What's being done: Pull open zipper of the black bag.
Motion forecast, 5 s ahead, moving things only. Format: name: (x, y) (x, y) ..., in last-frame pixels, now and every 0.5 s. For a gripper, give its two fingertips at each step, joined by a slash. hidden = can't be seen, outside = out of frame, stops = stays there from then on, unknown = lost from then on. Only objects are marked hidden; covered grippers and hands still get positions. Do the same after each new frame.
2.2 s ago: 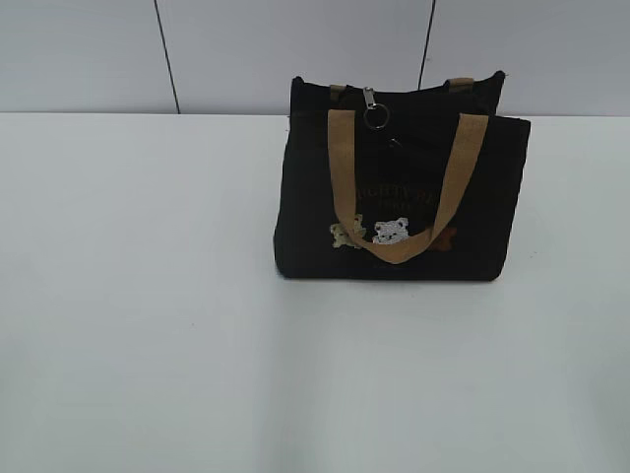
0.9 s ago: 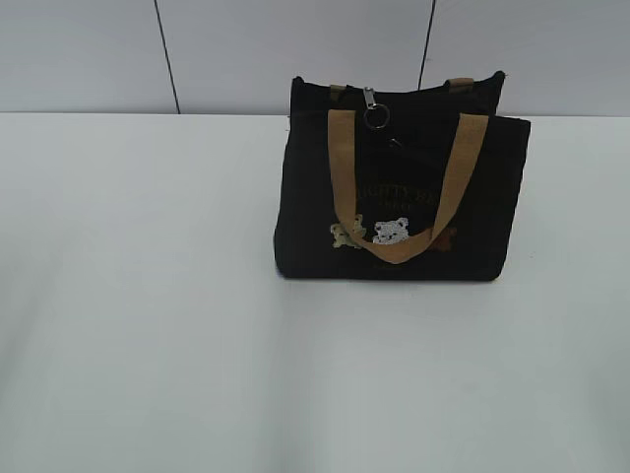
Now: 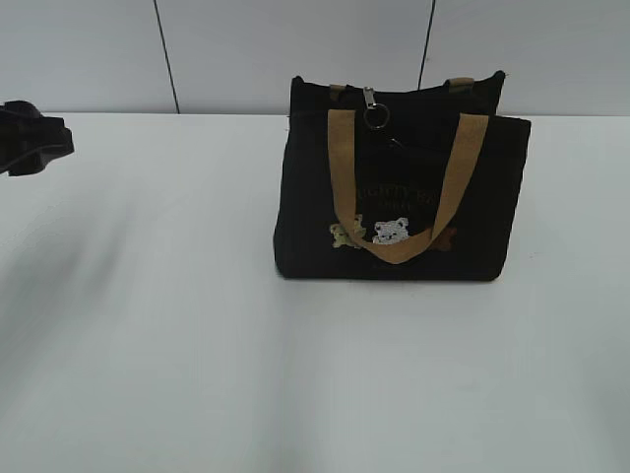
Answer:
robot's left gripper: (25, 140)/(62, 136) (70, 155)/(104, 151) (74, 145)/(105, 144) (118, 139)/(145, 142) (140, 120)/(156, 124) (156, 120)/(170, 128) (162, 117)/(175, 125) (179, 122)/(194, 135) (248, 114)/(258, 134) (284, 120)/(293, 142) (303, 139)/(310, 155)

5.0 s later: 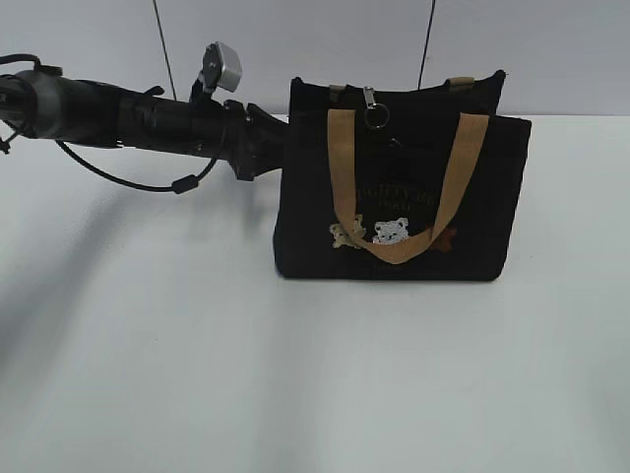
robot's right gripper: outside outside outside outside outside (477, 164)/(512, 130) (412, 127)/(435, 95) (366, 117)/(380, 99) (373, 116)/(387, 97) (362, 129)/(370, 117) (367, 122)/(370, 118)

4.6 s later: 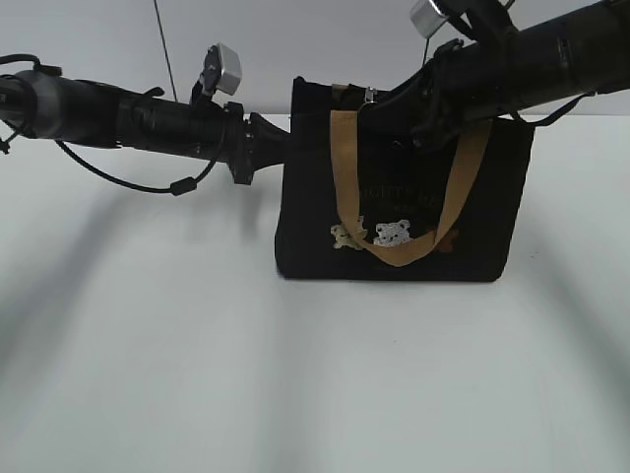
black tote bag with tan handles: (401, 183) (401, 183) (401, 183) (401, 183) (402, 183) (402, 183) (403, 183) (404, 183) (408, 183) (415, 182) (415, 183)
robot's right gripper: (365, 125)/(370, 118) (367, 122)/(370, 117) (363, 126)/(372, 114) (366, 122)/(370, 117) (368, 110)/(372, 106) (372, 113)/(372, 113) (386, 103)/(386, 103) (417, 80)/(417, 80) (444, 81)/(444, 81) (497, 68)/(497, 68) (521, 71)/(521, 71)

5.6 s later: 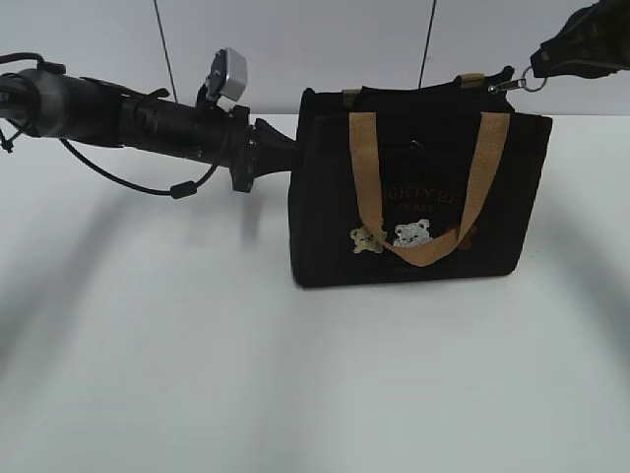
robot's left gripper: (311, 160)/(311, 160) (310, 158)/(311, 162) (290, 146)/(296, 152) (257, 129)/(266, 135) (211, 124)/(226, 129) (82, 91)/(106, 99) outside outside stops
robot's right gripper: (540, 73)/(540, 73) (519, 73)/(546, 66) (514, 62)/(561, 47) (523, 59)/(567, 42) (523, 81)/(563, 61) (598, 143)/outside outside outside stops

